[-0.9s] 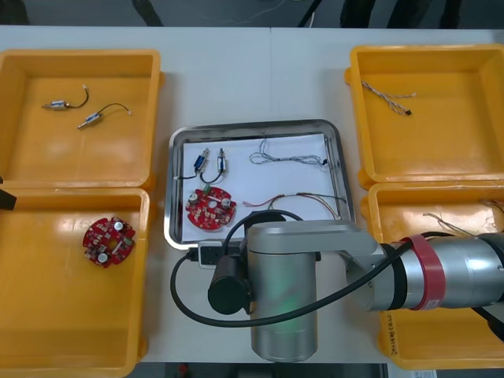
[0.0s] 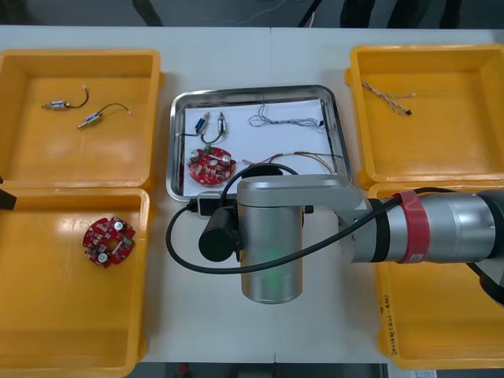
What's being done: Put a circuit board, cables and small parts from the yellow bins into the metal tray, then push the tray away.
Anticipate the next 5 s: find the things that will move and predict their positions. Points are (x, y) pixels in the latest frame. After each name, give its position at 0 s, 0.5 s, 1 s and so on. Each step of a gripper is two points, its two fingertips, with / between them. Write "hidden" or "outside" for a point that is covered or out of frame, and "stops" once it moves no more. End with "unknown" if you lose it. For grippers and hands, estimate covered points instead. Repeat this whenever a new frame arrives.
metal tray: (258, 143) (257, 123) (257, 104) (259, 89) (259, 81) stops
red circuit board: (211, 165) (211, 145) (212, 125) (216, 108) (217, 99) stops
small solenoid with black lead: (199, 125) (200, 106) (202, 88) (207, 73) (208, 64) stops
small solenoid with black lead: (219, 128) (219, 110) (220, 91) (225, 76) (226, 67) stops
grey bundled cable: (282, 120) (281, 102) (281, 84) (285, 71) (285, 64) (284, 61) stops
multicoloured wire harness: (294, 162) (292, 143) (291, 124) (293, 109) (292, 102) stops
robot's right gripper: (260, 196)/(259, 190) (259, 171)/(259, 167) (256, 151)/(256, 147) (260, 136)/(260, 131) (259, 125)/(259, 121) (258, 123)/(258, 119) (254, 133)/(256, 110) (250, 149)/(253, 123) (261, 170)/(268, 141) (268, 180)/(286, 152) (329, 168)/(357, 154)

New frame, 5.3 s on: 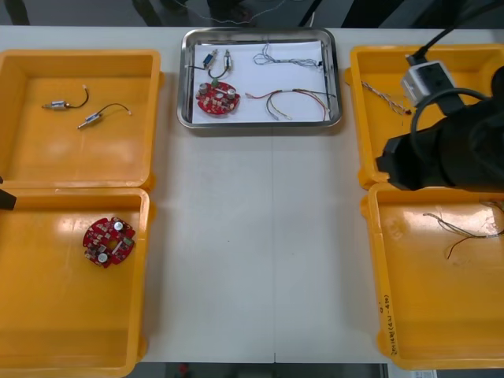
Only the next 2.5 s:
robot's right gripper: (381, 165)/(411, 157) (457, 182)/(488, 180) (474, 208)/outside (477, 212)/outside stops

